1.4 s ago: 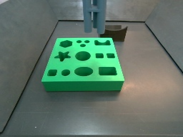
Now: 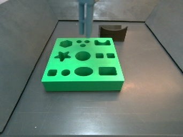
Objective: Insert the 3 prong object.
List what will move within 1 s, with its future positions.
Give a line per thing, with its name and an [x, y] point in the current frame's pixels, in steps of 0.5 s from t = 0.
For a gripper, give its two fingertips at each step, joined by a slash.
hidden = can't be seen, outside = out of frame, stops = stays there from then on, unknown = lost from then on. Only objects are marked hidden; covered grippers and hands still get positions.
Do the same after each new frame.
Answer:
blue three-prong peg: [86, 13] [82, 22] [79, 20]
robot gripper: [79, 0]/[96, 2] [72, 9]/[91, 15] [71, 9]/[86, 14]

